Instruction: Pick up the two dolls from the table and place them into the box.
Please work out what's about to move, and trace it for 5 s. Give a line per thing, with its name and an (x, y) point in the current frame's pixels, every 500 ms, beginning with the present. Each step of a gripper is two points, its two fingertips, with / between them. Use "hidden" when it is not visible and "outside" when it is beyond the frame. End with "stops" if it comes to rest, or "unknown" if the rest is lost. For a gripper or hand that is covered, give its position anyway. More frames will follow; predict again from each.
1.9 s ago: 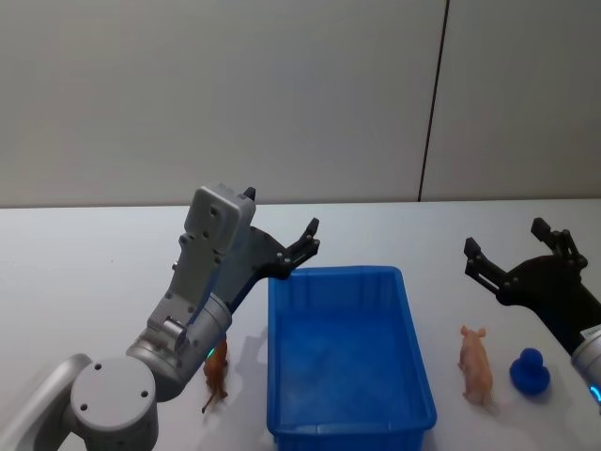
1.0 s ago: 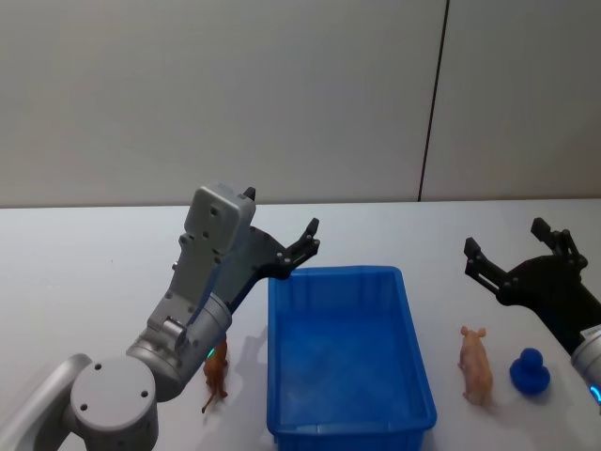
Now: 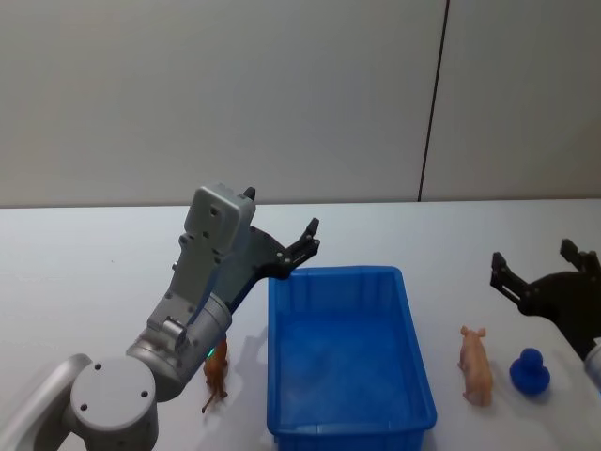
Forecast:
blue rubber duck: (530, 372) (530, 372) (530, 372) (530, 372) (530, 372) (528, 357) (518, 330) (475, 295) (404, 281) (343, 297) (317, 327)
robot's right gripper: (496, 261)/(560, 247) (514, 290)/(577, 279) (518, 324)/(579, 314) (513, 349)/(570, 340) (514, 356)/(544, 350) (519, 356)/(533, 353) (512, 321)/(523, 317) (468, 280)/(474, 277) (390, 271)/(396, 268) (332, 285)/(354, 268) (340, 290)/(384, 262)

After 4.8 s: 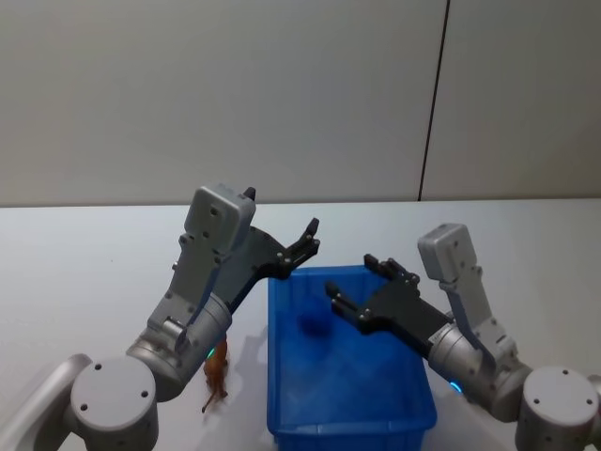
blue rubber duck: (315, 318) (321, 341) (328, 365) (329, 363) (330, 362) (332, 361) (332, 361) (332, 361) (330, 362) (323, 365) (318, 367)
pink toy pig: (475, 366) (475, 366) (475, 366) (475, 366) (475, 366) (475, 366) (476, 361) (472, 340) (446, 319) (386, 370) (346, 405)
robot's right gripper: (331, 288)/(365, 264) (365, 292)/(417, 264) (423, 298)/(482, 279) (460, 324)/(521, 310) (450, 347)/(509, 334) (450, 369)/(498, 359) (461, 378)/(483, 374) (461, 359)/(482, 354) (437, 323)/(458, 314) (373, 305)/(400, 289) (337, 307)/(386, 276)

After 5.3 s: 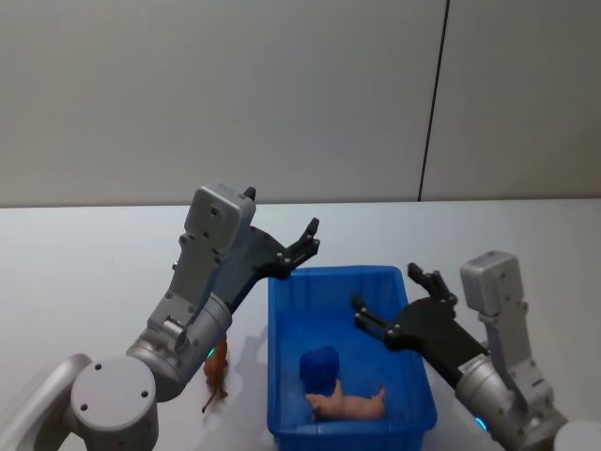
brown toy lion: (215, 357) (215, 357) (215, 357) (215, 357) (215, 357) (215, 357) (215, 357) (209, 355) (216, 335) (233, 303) (250, 270)
robot's left gripper: (252, 190)/(312, 220) (252, 190)/(312, 220) (234, 200)/(295, 226) (198, 232)/(259, 250) (179, 271)/(239, 284) (180, 301)/(238, 312) (186, 320)/(243, 331) (190, 340)/(228, 347) (192, 345)/(215, 350) (203, 311)/(226, 317) (233, 267)/(255, 274)
robot's right gripper: (353, 301)/(406, 272) (411, 296)/(470, 275) (454, 298)/(517, 282) (466, 299)/(530, 284) (470, 299)/(535, 285) stops

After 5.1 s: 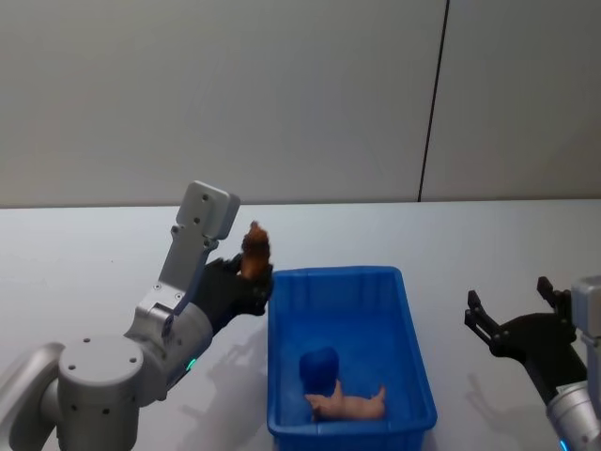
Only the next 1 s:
brown toy lion: (254, 264) (324, 309) (352, 339)
robot's left gripper: (241, 259)/(263, 267) (283, 223)/(316, 239) (318, 195)/(370, 230)

